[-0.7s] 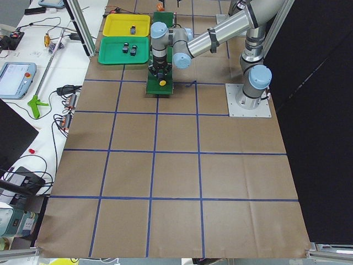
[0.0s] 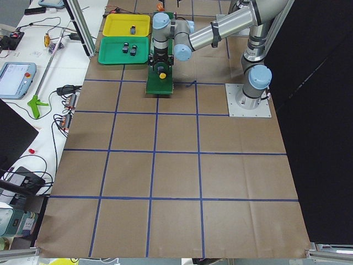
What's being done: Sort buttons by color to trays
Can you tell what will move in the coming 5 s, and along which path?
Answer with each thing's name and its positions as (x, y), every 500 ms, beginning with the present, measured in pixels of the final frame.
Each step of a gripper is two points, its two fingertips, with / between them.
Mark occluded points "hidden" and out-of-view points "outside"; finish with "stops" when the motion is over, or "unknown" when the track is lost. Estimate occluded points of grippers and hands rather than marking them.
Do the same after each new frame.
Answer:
yellow push button: (162, 73) (162, 68) (163, 62) (163, 56) (163, 51) (163, 46) (164, 42) (164, 37) (164, 33) (161, 24) hidden
robot's left gripper: (156, 71)/(167, 71) (154, 57)/(168, 53) (159, 50)/(168, 41) (167, 46)/(168, 36) stops
robot's right gripper: (178, 9)/(166, 9) (178, 9)/(166, 9) (179, 9)/(166, 9) (176, 11)/(163, 10) (173, 18)/(160, 18) (172, 33)/(159, 33) (171, 39)/(159, 39) (171, 37)/(160, 38) (168, 34)/(161, 34) (164, 25)/(159, 25) (152, 14)/(147, 14)

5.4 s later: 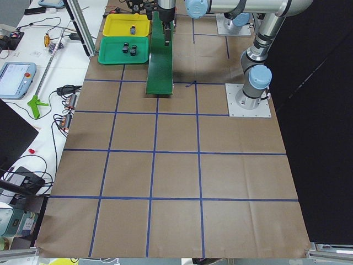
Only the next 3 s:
robot's right gripper: (140, 16)/(135, 15) (140, 26)/(135, 25) (142, 22)/(130, 20) (145, 7)/(135, 2) outside outside outside

